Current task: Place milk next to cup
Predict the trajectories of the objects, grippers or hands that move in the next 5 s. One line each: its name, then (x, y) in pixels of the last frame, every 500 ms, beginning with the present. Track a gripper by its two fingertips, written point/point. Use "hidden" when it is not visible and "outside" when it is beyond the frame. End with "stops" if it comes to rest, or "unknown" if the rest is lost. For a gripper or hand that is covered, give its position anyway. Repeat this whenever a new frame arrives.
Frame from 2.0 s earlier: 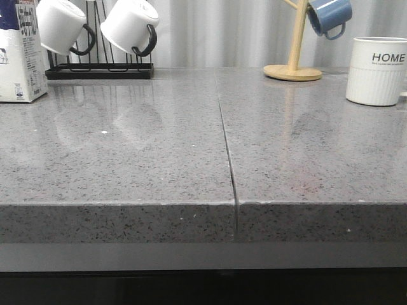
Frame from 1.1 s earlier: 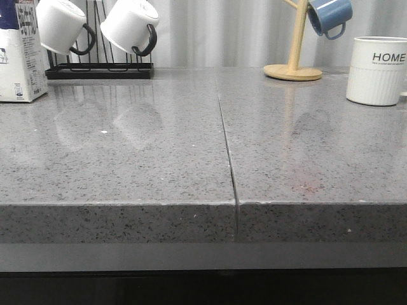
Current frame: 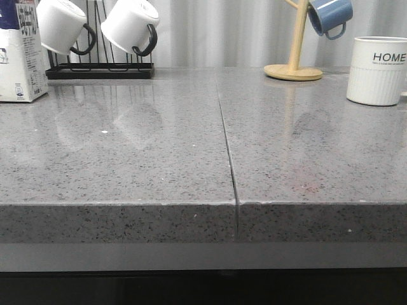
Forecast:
white HOME mug: (378, 71) (378, 71) (378, 71) (378, 71) (381, 70) (335, 50) (268, 45) (225, 75) (225, 82) stops
robot's right gripper: outside outside outside outside outside (392, 62)/(395, 62) (280, 38)/(283, 38) (255, 76)/(258, 76) (252, 78)/(262, 77) (264, 75)/(275, 74) (338, 33)/(338, 33)

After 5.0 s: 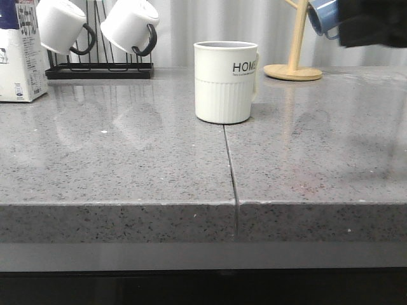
blue and white milk carton: (19, 50) (19, 50) (19, 50) (19, 50) (19, 50) (19, 50) (19, 49) (24, 45) (36, 24) (92, 36) (160, 55)
robot's left gripper: outside outside outside outside outside outside outside/(7, 9) outside/(16, 19) outside outside (145, 9)/(173, 5)
robot's right gripper: (338, 33)/(338, 33) outside outside outside stops

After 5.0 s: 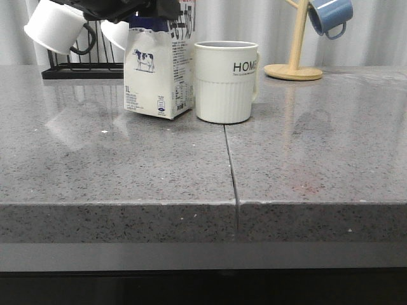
robot's left gripper: (145, 9)/(173, 5) (134, 13)/(180, 6) outside outside outside outside outside outside stops

